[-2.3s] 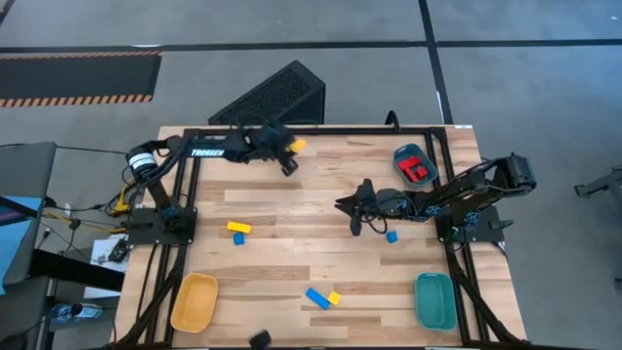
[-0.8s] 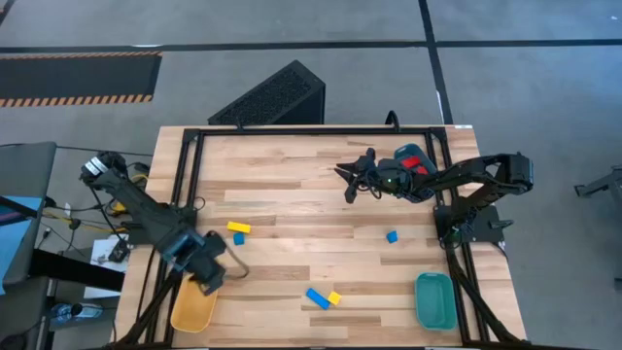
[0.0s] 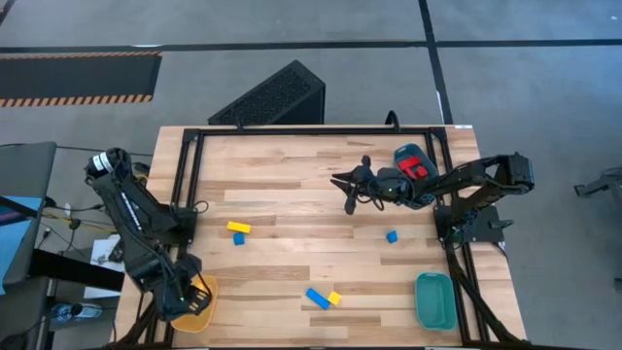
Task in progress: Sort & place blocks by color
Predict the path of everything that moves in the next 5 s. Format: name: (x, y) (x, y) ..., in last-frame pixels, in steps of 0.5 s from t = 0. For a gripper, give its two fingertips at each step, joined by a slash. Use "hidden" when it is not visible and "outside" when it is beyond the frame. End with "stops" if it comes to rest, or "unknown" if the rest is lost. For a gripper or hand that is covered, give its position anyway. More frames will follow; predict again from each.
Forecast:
robot's left gripper: (184, 297)/(191, 302) (179, 286)/(191, 294) (186, 274)/(199, 283) (221, 224)/(231, 237) (223, 211)/(227, 226) (233, 210)/(237, 224) (229, 212)/(239, 222) (231, 210)/(243, 223) (235, 211)/(240, 230) (235, 217)/(240, 234) (239, 228)/(240, 232)

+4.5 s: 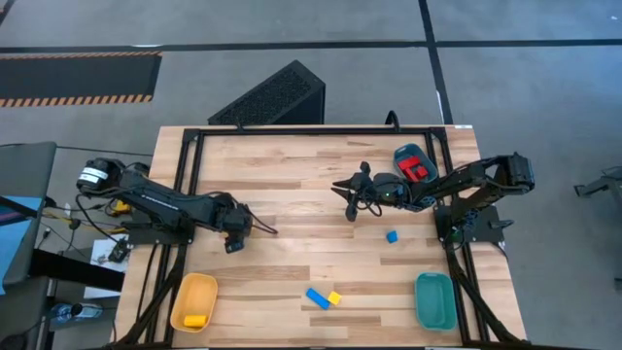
yellow cylinder: (195, 321) (195, 321) (195, 321) (195, 321) (193, 322) (189, 328) (186, 334) hidden hidden (200, 305) (201, 305)
long yellow block: hidden hidden hidden (231, 237) (207, 273) (200, 298) (196, 300) (197, 292) (198, 284) stops
yellow tray: (194, 302) (194, 302) (194, 302) (194, 302) (192, 307) (190, 315) (190, 314) (190, 305) (191, 296) stops
robot's left gripper: (235, 217)/(240, 234) (239, 228)/(240, 232) (237, 221)/(240, 224) (227, 238)/(230, 241) (198, 275)/(202, 277) (191, 300)/(196, 304) (182, 320)/(186, 324) (192, 295)/(200, 301) (195, 277)/(205, 283) (199, 284)/(208, 292) (227, 249)/(233, 261)
robot's right gripper: (331, 189)/(333, 184) (331, 189)/(333, 184) (331, 189)/(333, 184) (330, 210)/(331, 205) (331, 220)/(333, 214) (333, 221)/(334, 216) (333, 220)/(335, 215) (334, 219)/(335, 214) (334, 218)/(336, 213) (334, 227)/(336, 221) (342, 265)/(341, 256)

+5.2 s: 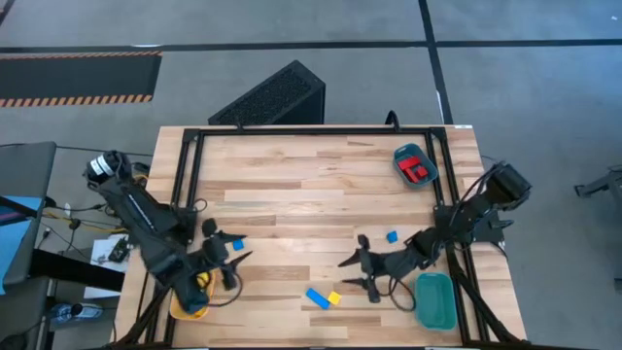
robot's left gripper: (247, 236)/(252, 250) (271, 243)/(274, 256) (277, 234)/(281, 246) (278, 237)/(280, 249) (275, 236)/(278, 248) (275, 235)/(278, 248) (275, 235)/(278, 248) (275, 235)/(278, 248) (275, 235)/(278, 248) (275, 235)/(278, 248) (281, 245)/(282, 259)
robot's right gripper: (341, 282)/(338, 266) (332, 299)/(329, 283) (333, 298)/(328, 282) (337, 302)/(330, 286) (335, 308)/(327, 293) (336, 305)/(329, 293) (332, 298)/(327, 288) (335, 304)/(326, 286) (338, 306)/(327, 288) (337, 304)/(329, 288) (325, 292)/(322, 286)

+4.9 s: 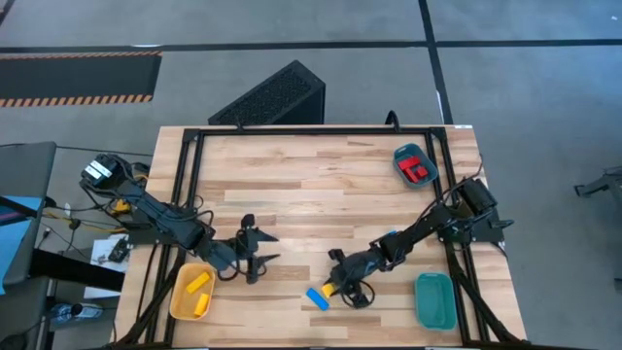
yellow cube: (328, 290) (318, 285) (309, 279) (300, 274) (274, 279) (247, 283) (216, 293) (178, 311) (188, 305) stops
robot's left gripper: (279, 241)/(280, 254) (281, 256)/(280, 271) (307, 261)/(306, 278) (308, 267)/(307, 273) (305, 261)/(305, 269) (267, 238)/(270, 246) (219, 292)/(221, 300) (195, 285)/(200, 295) (200, 265)/(208, 278) (217, 218)/(228, 230) (212, 191)/(225, 199)
robot's right gripper: (329, 296)/(326, 289) (304, 271)/(301, 263) (303, 274)/(300, 267) (304, 275)/(300, 268) (302, 274)/(298, 261) (301, 253)/(300, 242) (303, 231)/(303, 221) (302, 237)/(301, 227) (296, 256)/(294, 243) (265, 254)/(265, 240) (243, 250)/(243, 240)

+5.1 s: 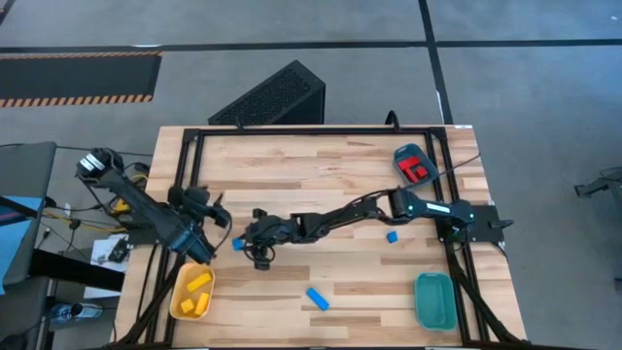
blue cube: (237, 244) (237, 244) (245, 245) (253, 246) (270, 249) (289, 253) stops
robot's left gripper: (208, 187)/(222, 194) (208, 180)/(221, 187) (208, 174)/(221, 181) (205, 178)/(218, 184) (212, 186)/(224, 194) (216, 192)/(227, 200) stops
robot's right gripper: (239, 248)/(239, 238) (233, 234)/(233, 226) (234, 242)/(234, 236) (248, 244)/(247, 238) (277, 246)/(276, 240) (289, 253)/(288, 246) (296, 258)/(297, 252) (292, 267)/(293, 261) (297, 250)/(299, 244) (292, 258)/(301, 240) (287, 257)/(297, 239)

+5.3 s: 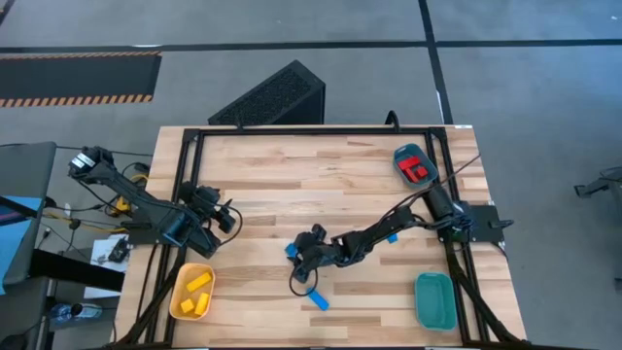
blue cube: (291, 250) (299, 247) hidden hidden hidden hidden hidden hidden hidden (442, 314) (442, 314)
teal green tray: (435, 301) (435, 301) (435, 301) (435, 301) (435, 301) (435, 316) stops
robot's left gripper: (220, 190)/(231, 199) (221, 188)/(232, 198) (242, 183)/(252, 194) (284, 198)/(289, 209) (306, 216)/(307, 230) (310, 209)/(310, 223) (308, 210)/(309, 223) (307, 207)/(309, 221) (307, 200)/(309, 213) stops
robot's right gripper: (287, 259)/(294, 245) (296, 250)/(298, 243) (331, 237)/(334, 230) (380, 243)/(383, 235) (409, 267)/(413, 260) (425, 284)/(430, 277) (430, 302)/(435, 294) (435, 317)/(443, 305) (399, 269)/(409, 255) (390, 240)/(401, 230) (385, 242)/(395, 233)

